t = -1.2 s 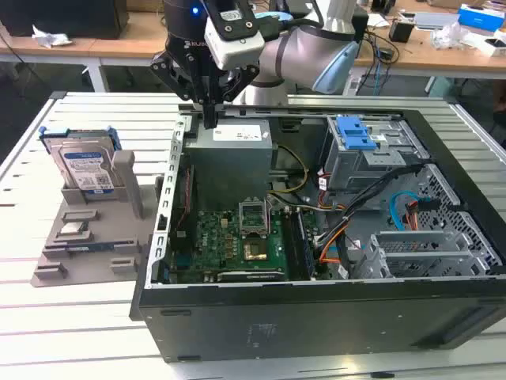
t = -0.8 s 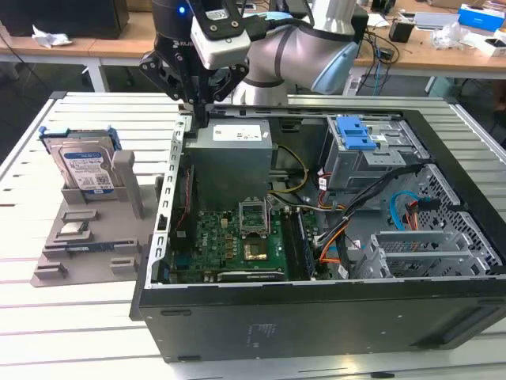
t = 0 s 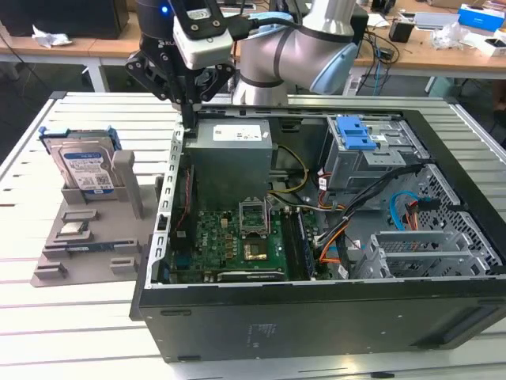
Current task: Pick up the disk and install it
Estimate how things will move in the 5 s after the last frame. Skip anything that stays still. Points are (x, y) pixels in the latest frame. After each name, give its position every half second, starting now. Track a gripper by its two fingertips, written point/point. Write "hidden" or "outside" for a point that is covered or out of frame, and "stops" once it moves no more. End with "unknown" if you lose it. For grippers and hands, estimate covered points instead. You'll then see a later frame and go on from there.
gripper: (192, 123)/(192, 123) (186, 123)/(185, 123) (178, 123)/(178, 123) (170, 123)/(170, 123) (161, 123)/(161, 123) (153, 123)/(152, 123) (143, 123)/(143, 123) (134, 123)/(134, 123) (127, 123)/(126, 123) (119, 123)/(119, 123) (113, 123)/(112, 123)

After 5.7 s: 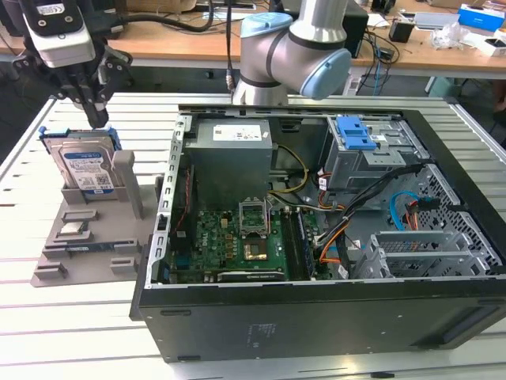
gripper: (101, 123)/(100, 123) (94, 123)/(93, 123) (89, 123)/(89, 123) (85, 123)/(84, 123) (79, 123)/(78, 123) (71, 123)/(71, 123) (66, 123)/(66, 123) (60, 123)/(59, 123) (53, 123)/(53, 123) (49, 123)/(48, 123) (44, 123)/(43, 123)

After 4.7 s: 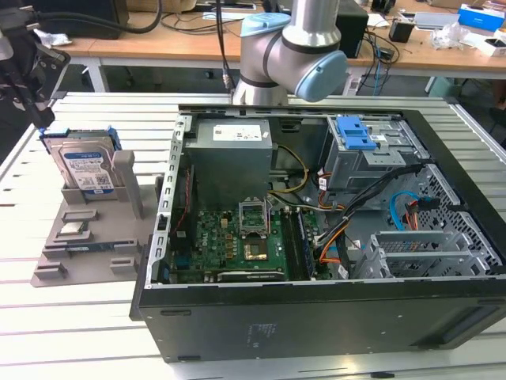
gripper: (46, 123)/(46, 123) (41, 123)/(40, 123) (37, 121)/(36, 121) (32, 118)/(32, 118) (31, 117)/(30, 117) stops

